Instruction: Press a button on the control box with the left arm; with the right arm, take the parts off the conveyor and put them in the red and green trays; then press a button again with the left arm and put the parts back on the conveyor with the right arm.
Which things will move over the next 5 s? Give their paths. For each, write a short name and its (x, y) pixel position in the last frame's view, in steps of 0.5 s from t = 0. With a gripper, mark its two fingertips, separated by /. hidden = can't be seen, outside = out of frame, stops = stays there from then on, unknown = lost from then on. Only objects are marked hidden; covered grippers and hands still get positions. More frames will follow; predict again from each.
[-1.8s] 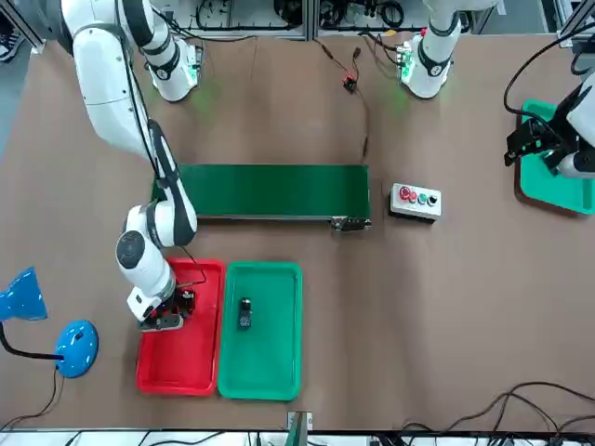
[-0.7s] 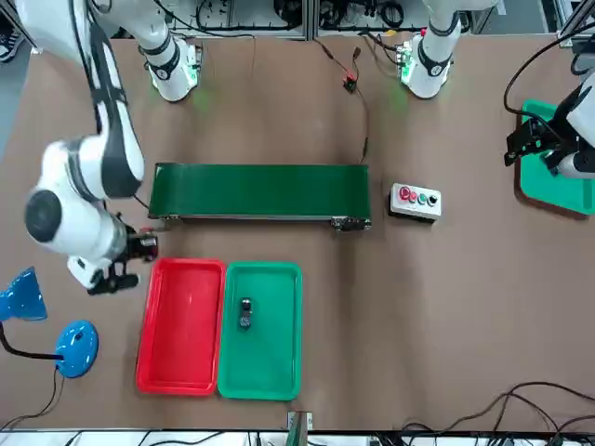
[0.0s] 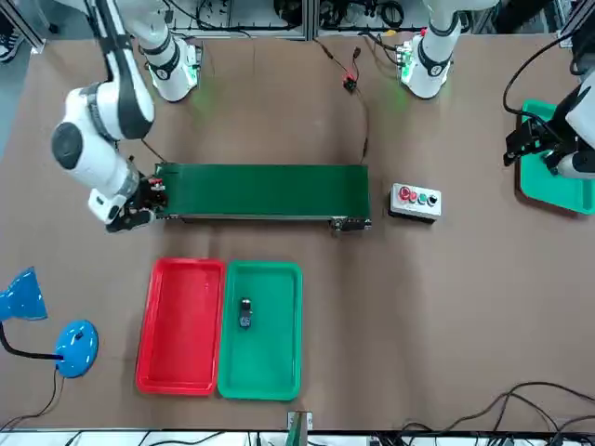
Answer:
red-capped push button part: (156, 193) (168, 195) (178, 197) (180, 197) (180, 197) (180, 197) hidden hidden hidden hidden (180, 197)
left gripper: (164, 196)/(151, 195) (175, 197)/(162, 196) (184, 197)/(172, 197) (186, 196)/(174, 196) (189, 195)/(172, 195) (202, 210)/(178, 209) (225, 244)/(201, 243) (248, 278)/(224, 277) (256, 293)/(232, 291) (260, 303)/(236, 302) (261, 309)/(239, 308)

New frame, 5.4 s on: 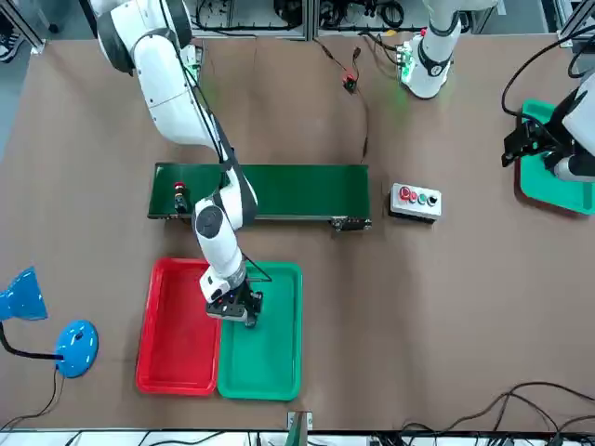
green-capped push button part: (251, 313) (251, 315) (251, 311) (249, 295) (248, 247) (279, 197) (289, 193) stops
left gripper: (258, 309)/(245, 308) (258, 310)/(245, 309) (258, 307)/(245, 306) (256, 292)/(243, 291) (256, 243)/(242, 242) (287, 194)/(273, 193) (297, 188)/(284, 187) (297, 188)/(283, 187) (298, 190)/(279, 189) (284, 200)/(259, 198) (231, 219)/(204, 216)

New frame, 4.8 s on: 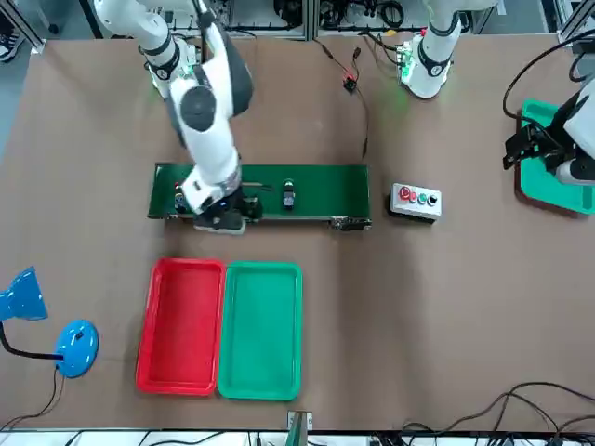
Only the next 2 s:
left gripper: (260, 213)/(234, 211) (179, 226)/(151, 220) (106, 223)/(74, 216) (67, 192)/(29, 188) (56, 168)/(15, 165)

